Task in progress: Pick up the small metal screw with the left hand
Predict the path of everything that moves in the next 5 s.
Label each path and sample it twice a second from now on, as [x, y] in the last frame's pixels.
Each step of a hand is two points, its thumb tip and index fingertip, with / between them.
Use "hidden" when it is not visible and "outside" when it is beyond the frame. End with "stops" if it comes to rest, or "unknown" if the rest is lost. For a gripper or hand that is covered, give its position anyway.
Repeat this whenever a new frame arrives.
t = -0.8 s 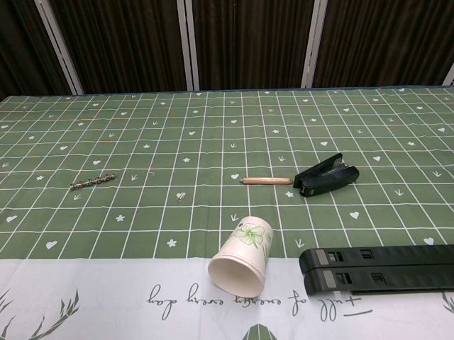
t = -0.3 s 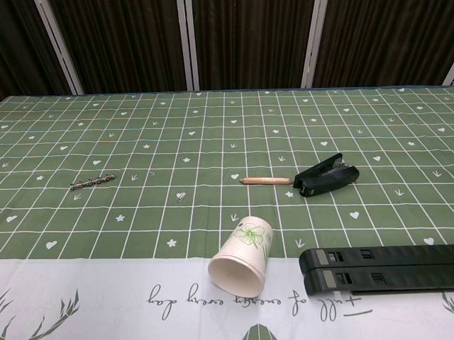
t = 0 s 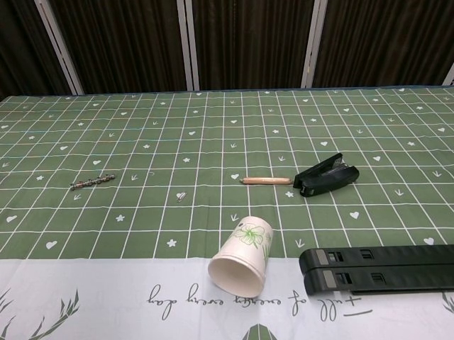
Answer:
beaded metal screw: [93, 182] [93, 182] [93, 182] [95, 180] [95, 178] [94, 179] [94, 180] [94, 180] [92, 180] [92, 179] [95, 171]
left robot hand: outside [44, 181]/[58, 120] [66, 187]/[77, 132] [77, 187]/[85, 136] [75, 177]/[80, 128] [90, 173]/[95, 151] [100, 178]/[104, 165] [107, 183]/[109, 173] [110, 184]/[111, 177] [111, 181]/[111, 176] [113, 170]/[113, 166]

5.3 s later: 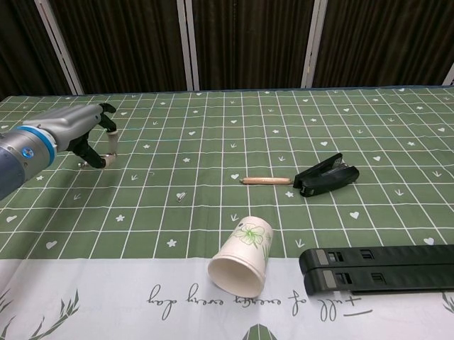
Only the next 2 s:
beaded metal screw: [97, 160] [108, 147] [160, 144] [179, 157] [184, 165]
left robot hand: [113, 158]/[114, 154] [121, 139]/[121, 135] [167, 128]/[167, 125] [185, 142]/[185, 138] [190, 150]/[189, 147]

